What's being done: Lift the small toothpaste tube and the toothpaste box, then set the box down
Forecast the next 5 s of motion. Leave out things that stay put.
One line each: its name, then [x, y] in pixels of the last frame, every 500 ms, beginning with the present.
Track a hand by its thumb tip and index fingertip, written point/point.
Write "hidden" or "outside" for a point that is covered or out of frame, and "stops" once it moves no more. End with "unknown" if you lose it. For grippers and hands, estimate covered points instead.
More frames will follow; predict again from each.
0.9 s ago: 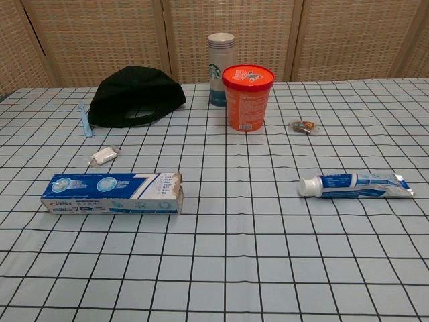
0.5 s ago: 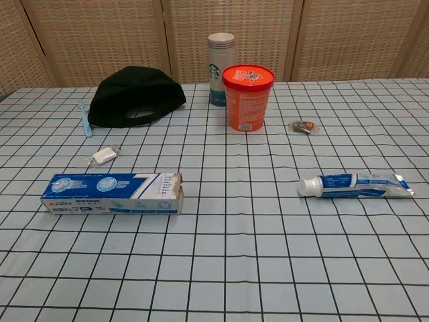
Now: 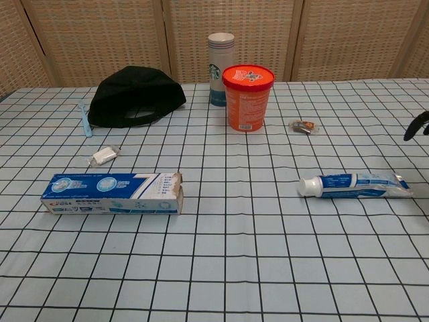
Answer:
blue and white toothpaste tube: [355, 186] [355, 186] [355, 185] [358, 179] [373, 157] [390, 153] [393, 151] [393, 134] [387, 77] [365, 19] [339, 7]
blue and white toothpaste box: [113, 194] [113, 194] [113, 194] [113, 194] [113, 194] [113, 194] [113, 193] [121, 173] [149, 119] [181, 95] [199, 88]
left robot hand: outside outside outside outside outside [60, 199]/[98, 143] [85, 204]/[108, 161] [108, 191]/[119, 154] [136, 146]/[137, 103] [168, 126]/[165, 83] [184, 121]/[181, 75]
right robot hand: [428, 180]/[406, 140] [389, 193]/[373, 167] [369, 194]/[355, 171] [368, 187]/[359, 167] [383, 166]/[376, 145] [404, 163]/[396, 141] [407, 161]/[399, 139] [408, 143]/[399, 121] [404, 85]/[395, 63] [393, 21]/[382, 10] [369, 5]/[357, 0]

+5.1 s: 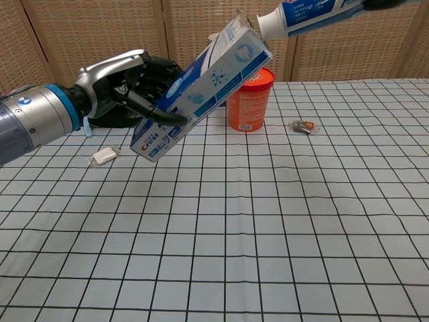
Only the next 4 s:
blue and white toothpaste tube: [334, 7] [324, 13] [310, 21] [300, 23] hidden hidden hidden hidden hidden
blue and white toothpaste box: [202, 88] [209, 88] [231, 84] [251, 77] [259, 74] [215, 22] [170, 69] [140, 139] [134, 180]
left robot hand: [186, 121]/[184, 74] [193, 121]/[191, 73] [214, 116]/[210, 69] [234, 108]/[225, 67] [242, 93]/[232, 62] [208, 22]/[194, 10] [156, 81]/[155, 49] [129, 152]/[134, 118] [125, 191]/[138, 154]
right robot hand: [363, 5]/[352, 0] [353, 12]/[341, 0] [339, 19]/[326, 0] [328, 3]/[318, 0] outside outside outside outside outside

